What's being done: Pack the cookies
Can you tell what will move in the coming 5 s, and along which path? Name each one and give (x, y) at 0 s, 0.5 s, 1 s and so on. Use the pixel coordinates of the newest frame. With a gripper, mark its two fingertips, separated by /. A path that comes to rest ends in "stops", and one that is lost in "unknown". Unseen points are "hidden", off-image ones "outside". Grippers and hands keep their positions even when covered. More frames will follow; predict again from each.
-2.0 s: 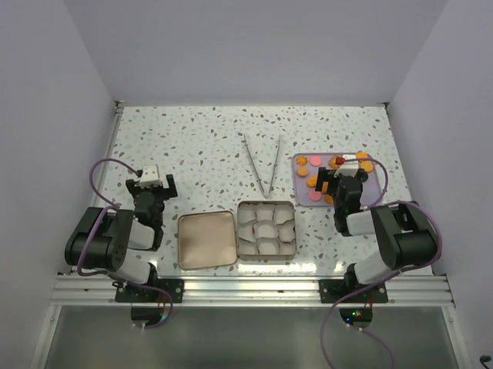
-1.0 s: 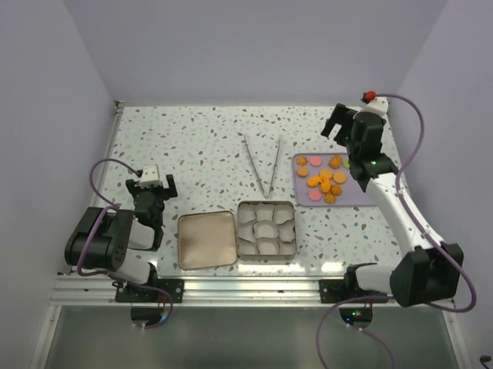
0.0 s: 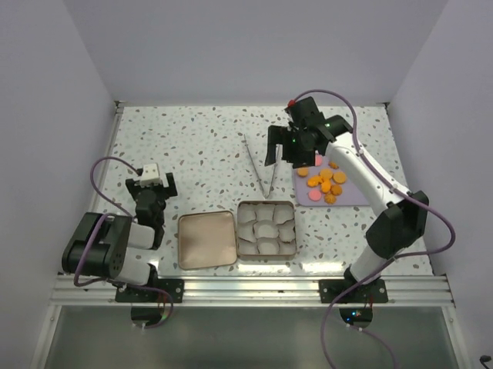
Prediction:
metal tongs: (263, 165) (263, 165) (263, 165) (263, 165) (263, 159) (260, 147) (259, 142) (318, 150) (329, 172) (337, 190) (334, 193)
robot's left gripper: (140, 178)/(167, 174) (127, 149)/(154, 138) (134, 168)/(161, 157) (138, 171)/(165, 161) (148, 170)/(175, 161) (174, 149)/(198, 144) (197, 152)/(218, 149) (197, 153)/(218, 150) (198, 156)/(219, 153) (202, 158)/(222, 157) (201, 160)/(222, 159)
robot's right gripper: (266, 164)/(293, 166) (260, 168)/(284, 166) (256, 180)/(279, 179) (256, 179)/(276, 177) (257, 172)/(271, 171) (253, 157)/(268, 157) (257, 149)/(272, 149) (313, 157)/(330, 160) (330, 185)/(347, 187) (332, 201)/(349, 205) (326, 205)/(340, 208)

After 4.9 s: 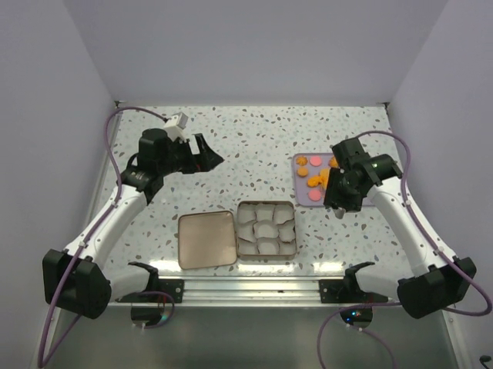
metal tongs: (335, 194) (330, 187) (330, 186) (330, 187) (332, 179) (323, 181) (292, 202) (272, 209) (267, 209) (267, 209) (285, 187)
orange fish-shaped cookie: (325, 185) hidden hidden hidden (327, 161) (316, 166) (277, 190) (255, 200) (250, 202) (249, 214) (249, 216)
robot's left gripper: (201, 160)/(222, 159) (200, 161)/(221, 160) (200, 162)/(221, 161) (200, 163)/(221, 162) (194, 163)/(216, 160) (170, 162)/(194, 156) (174, 186)/(198, 181) stops
robot's right gripper: (328, 207)/(343, 210) (322, 200)/(334, 203) (322, 197)/(333, 199) (323, 200)/(332, 202) (327, 184)/(336, 186) (323, 191)/(332, 193) (291, 214)/(298, 215) (271, 218)/(279, 218) (267, 218)/(274, 218) (266, 219)/(277, 219) (282, 198)/(294, 198)

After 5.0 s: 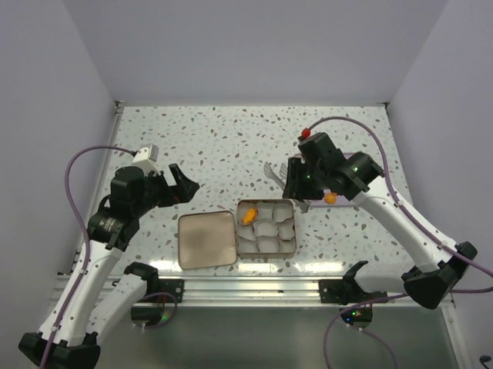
metal tongs: (287, 185) (314, 181) (317, 182) (314, 185) (314, 186) (317, 185) (321, 186) (323, 192) (321, 194) (319, 195) (304, 189)
orange fish-shaped cookie: hidden hidden hidden hidden hidden hidden (312, 193) (312, 194) (314, 193) hidden (293, 188)
robot's right gripper: (285, 195)/(298, 196) (309, 193)/(322, 194) (310, 196)/(323, 198) (308, 196)/(320, 198) (307, 195)/(315, 196) (313, 184)/(319, 185) (317, 192)/(322, 194) (317, 205)/(329, 207) (313, 205)/(327, 206) (315, 204)/(324, 204) (302, 192)/(311, 192)

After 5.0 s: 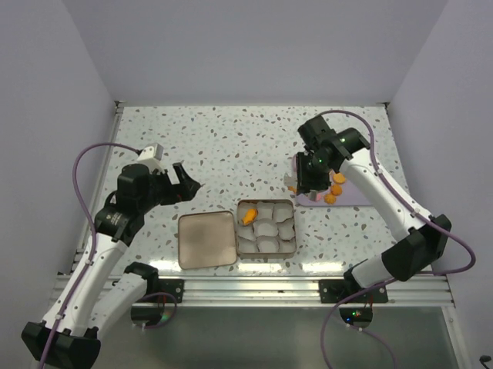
metal tongs: (303, 188) (278, 202) (277, 211) (278, 210) (289, 198) (315, 191) (321, 197) (320, 195) (320, 195) (320, 201) (319, 206)
orange fish-shaped cookie: (293, 188) (267, 200) (265, 209) stops
robot's right gripper: (299, 193)/(308, 193) (279, 209)/(288, 209) (277, 219)/(286, 218) (276, 218)/(290, 217) (288, 206)/(302, 206) (312, 200)/(327, 200) (317, 208)/(332, 208) (312, 205)/(326, 206) (313, 204)/(326, 205) (312, 208)/(325, 209) (313, 214)/(323, 215)

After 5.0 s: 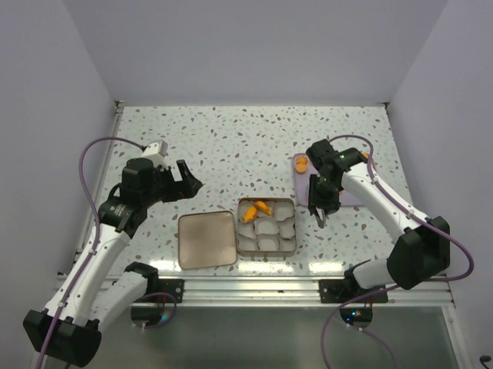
metal tongs: (319, 207) (316, 196) (315, 194) (318, 207) (329, 217) (330, 222) (328, 223) (325, 213) (314, 207) (301, 207) (300, 207)
round pink cookie: hidden (314, 199) (323, 211) hidden (323, 211) (322, 210) (321, 209) (316, 204) (305, 198) (290, 198) (283, 210)
robot's right gripper: (313, 214)/(323, 215) (312, 202)/(321, 203) (303, 202)/(312, 203) (312, 211)/(328, 212) (326, 224)/(342, 227) (323, 231)/(338, 234) (323, 230)/(334, 232) (322, 220)/(332, 222) (312, 212)/(321, 215) (301, 213)/(310, 216) (299, 214)/(310, 218)

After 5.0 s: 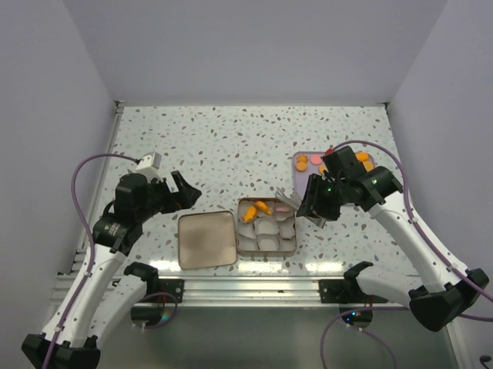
metal tongs: (300, 207) (303, 192) (305, 177) (306, 167) (307, 164) (308, 167) (299, 178) (289, 190) (278, 202) (269, 220) (263, 232)
round orange cookie: (301, 166) (301, 166) (301, 166) (301, 166) (301, 166) hidden hidden hidden (259, 195) (252, 210) (246, 223)
robot's left gripper: (177, 195)/(200, 191) (179, 196)/(201, 192) (180, 188)/(203, 184) (180, 182)/(204, 181) (181, 182)/(205, 180) (181, 182)/(206, 180) (181, 181)/(205, 179) (179, 180)/(203, 178) (179, 180)/(203, 178) (175, 184)/(200, 182) (173, 189)/(197, 187)
robot's right gripper: (299, 214)/(310, 218) (301, 198)/(314, 201) (302, 176)/(313, 179) (303, 169)/(314, 172) (302, 171)/(313, 174) (302, 176)/(314, 178) (305, 182)/(314, 184) (306, 175)/(315, 177) (283, 201)/(292, 201) (265, 239)/(273, 237) (266, 240)/(277, 239)

